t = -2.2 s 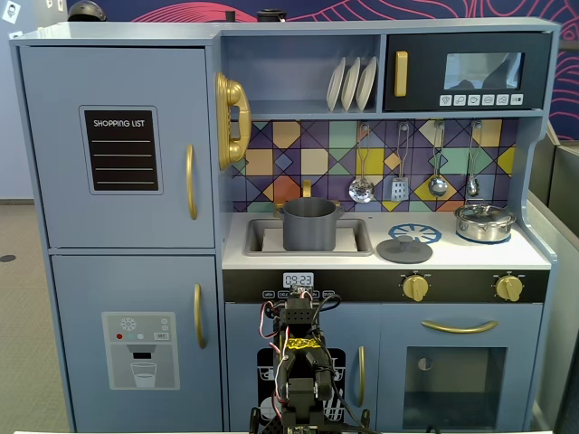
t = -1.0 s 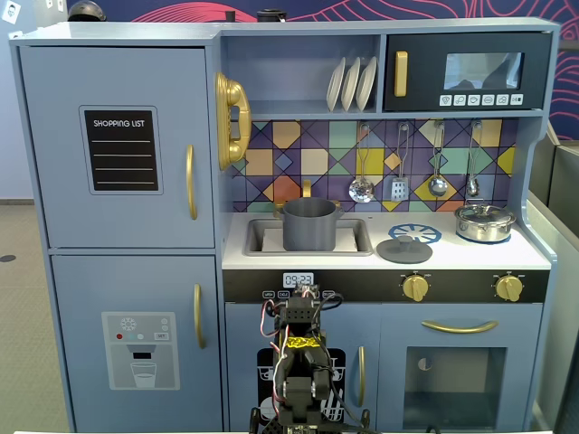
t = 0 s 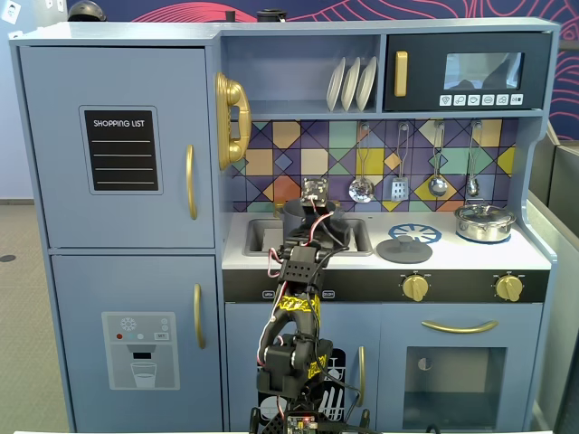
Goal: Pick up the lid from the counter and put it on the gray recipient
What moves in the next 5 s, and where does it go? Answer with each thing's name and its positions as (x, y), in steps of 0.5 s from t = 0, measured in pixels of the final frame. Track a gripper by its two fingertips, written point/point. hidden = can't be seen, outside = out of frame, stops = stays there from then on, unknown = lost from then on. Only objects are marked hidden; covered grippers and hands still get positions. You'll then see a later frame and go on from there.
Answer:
gray pot lid: (404, 250) (404, 250) (404, 250) (404, 250) (403, 250) (402, 250) (400, 249) (399, 232) (371, 200) (335, 185) (314, 193)
black robot gripper: (318, 217)/(327, 218) (356, 223)/(376, 222) (376, 234)/(398, 235) (388, 239)/(408, 241) (393, 239)/(410, 241) (398, 239)/(412, 241) (400, 239)/(410, 241) (398, 223)/(407, 225) (368, 191)/(377, 193) (330, 177)/(339, 178) (310, 183)/(319, 184)

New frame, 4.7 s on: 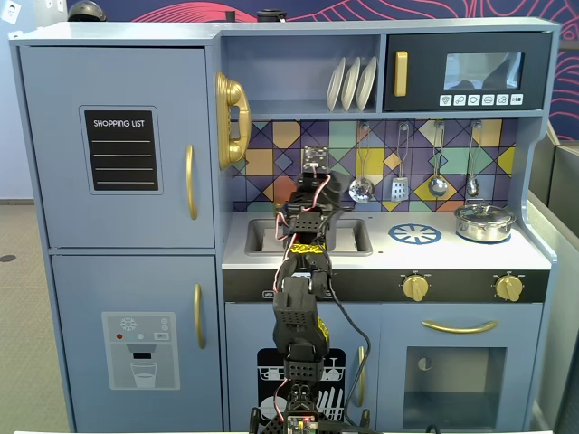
gray pot lid: (319, 184) (310, 198) (310, 202) stops
black robot gripper: (315, 176)/(324, 177) (307, 188)/(316, 189) (305, 193)/(315, 193) (303, 195)/(316, 196) (299, 196)/(317, 197) (298, 193)/(319, 193) (294, 217)/(314, 218) (298, 263)/(313, 264) (302, 293)/(311, 294) (301, 307)/(308, 308) (299, 309)/(307, 309)

